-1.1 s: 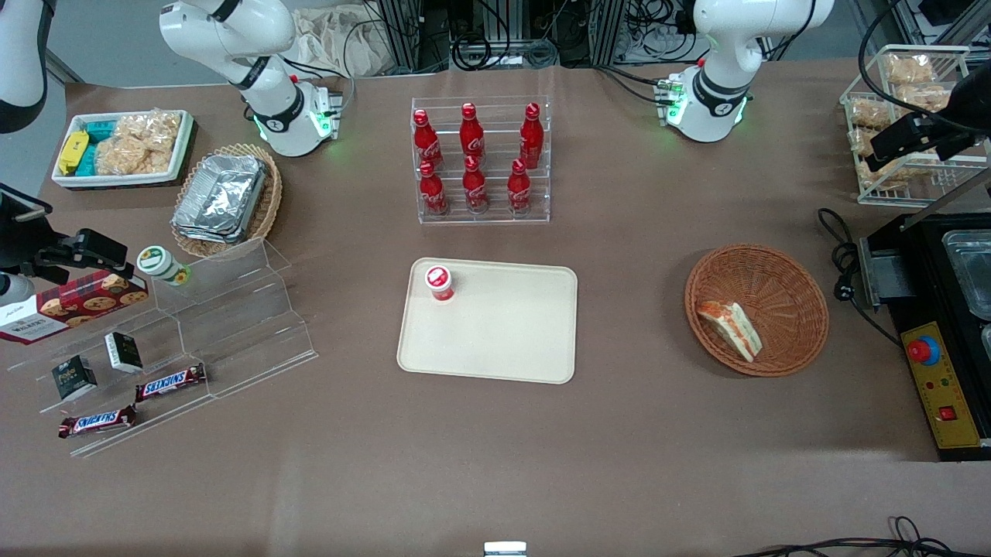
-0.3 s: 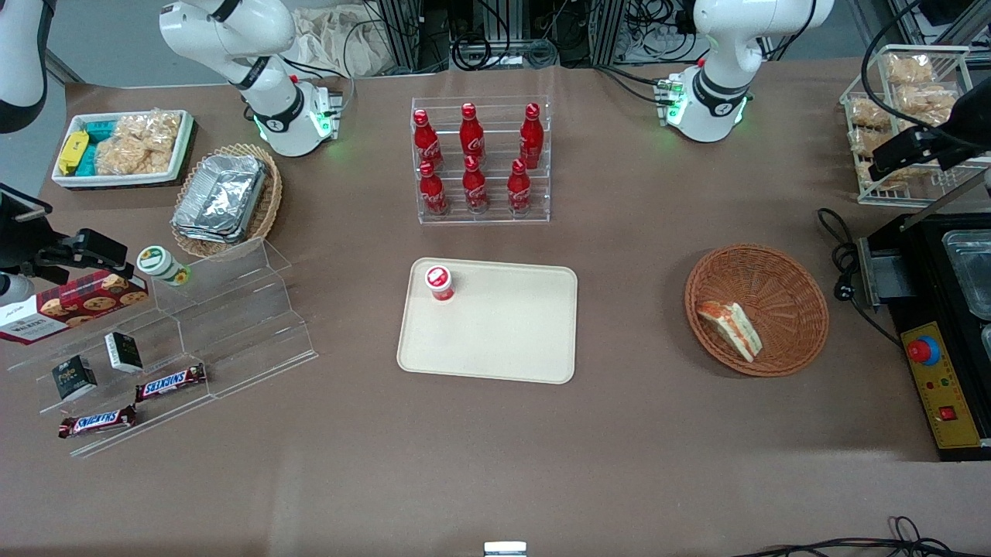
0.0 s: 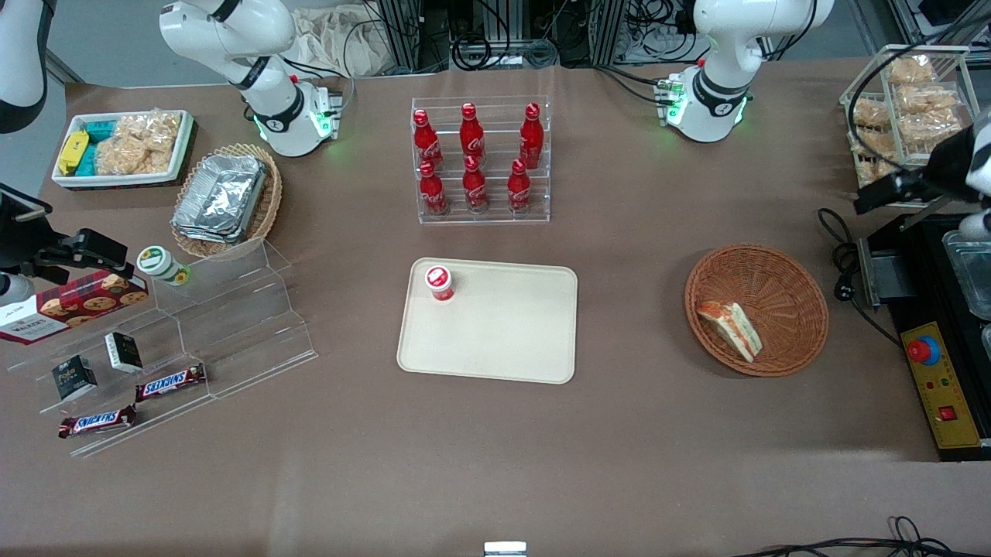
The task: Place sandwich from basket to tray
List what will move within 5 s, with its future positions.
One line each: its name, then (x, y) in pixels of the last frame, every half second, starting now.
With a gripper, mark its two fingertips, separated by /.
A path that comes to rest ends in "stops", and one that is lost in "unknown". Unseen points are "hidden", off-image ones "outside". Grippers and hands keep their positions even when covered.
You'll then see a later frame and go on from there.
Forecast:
wrapped triangular sandwich: (731, 330) (731, 330) (731, 330) (731, 330) hidden (768, 309) (781, 256) (696, 210) (622, 229) hidden hidden
gripper: (863, 218)/(921, 205) (806, 296)/(853, 276) (758, 335)/(795, 309) (728, 343)/(761, 315) (723, 334)/(739, 322) (773, 315)/(781, 310) (800, 247)/(811, 242) (679, 173)/(691, 169) (578, 254)/(588, 251) (548, 306)/(556, 303) (541, 318)/(550, 316)

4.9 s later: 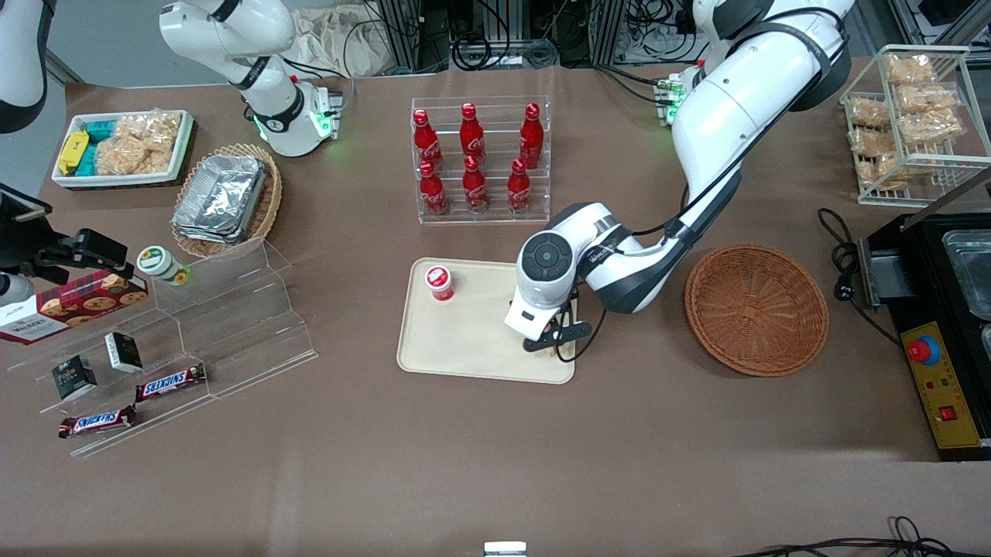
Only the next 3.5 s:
gripper: (542, 317)/(550, 315) (536, 322)/(555, 316) (534, 337)/(574, 317) (612, 338)/(651, 304) (667, 330)/(711, 296) (764, 307)/(819, 286) (858, 231)/(920, 220) (859, 185)/(921, 178)

